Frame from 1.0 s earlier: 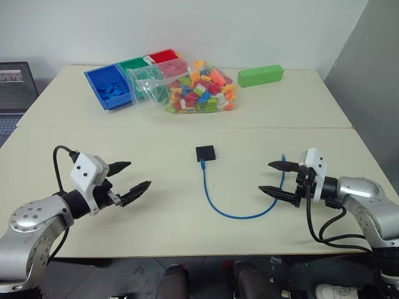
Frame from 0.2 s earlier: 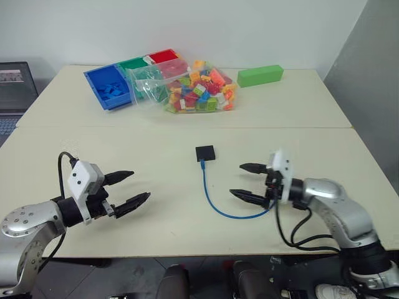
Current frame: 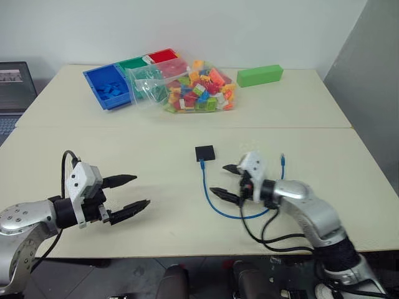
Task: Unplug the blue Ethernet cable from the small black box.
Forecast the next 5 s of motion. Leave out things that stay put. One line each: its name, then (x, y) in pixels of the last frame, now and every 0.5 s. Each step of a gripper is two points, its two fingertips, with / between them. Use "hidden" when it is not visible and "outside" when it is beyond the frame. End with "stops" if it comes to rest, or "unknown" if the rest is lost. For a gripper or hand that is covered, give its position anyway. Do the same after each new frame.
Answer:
small black box: (205, 153) (205, 153) (202, 154) (190, 164) (176, 176) (173, 170) stops
blue Ethernet cable: (243, 192) (243, 192) (244, 192) (259, 188) (259, 182) (257, 179) (258, 180) stops
left gripper: (137, 177)/(150, 201) (140, 176)/(152, 202) (139, 173)/(152, 197) (144, 166)/(156, 179) (166, 168)/(173, 181) (169, 167)/(175, 177) (173, 168)/(176, 175) stops
right gripper: (222, 167)/(209, 188) (203, 167)/(187, 181) (205, 165)/(201, 168) (203, 170)/(202, 174) (193, 174)/(194, 179) (190, 170)/(191, 176) (191, 170)/(192, 178) (192, 172)/(193, 185) (192, 171)/(191, 184) (192, 171)/(189, 183) (192, 171)/(188, 182)

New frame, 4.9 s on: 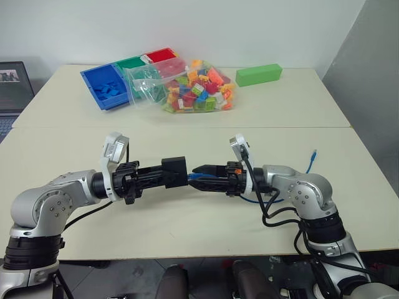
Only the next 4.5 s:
small black box: (175, 173) (175, 173) (174, 173) (171, 174) (169, 168) (161, 158) (135, 149) (125, 147) stops
blue Ethernet cable: (259, 183) (259, 183) (259, 184) (268, 185) (288, 175) (302, 169) stops
left gripper: (174, 169)/(177, 176) (174, 169)/(177, 176) (173, 169)/(176, 177) (171, 171)/(174, 178) (169, 164)/(172, 172) (160, 155)/(165, 162) (133, 147)/(141, 151) (119, 146)/(134, 152) (107, 156)/(131, 162) (97, 163)/(125, 171)
right gripper: (192, 171)/(188, 182) (191, 171)/(188, 181) (194, 175)/(192, 179) (213, 174)/(211, 177) (242, 152)/(237, 155) (257, 135)/(243, 144) (218, 142)/(208, 159) (201, 145)/(193, 165) (208, 152)/(200, 172) (219, 159)/(213, 178)

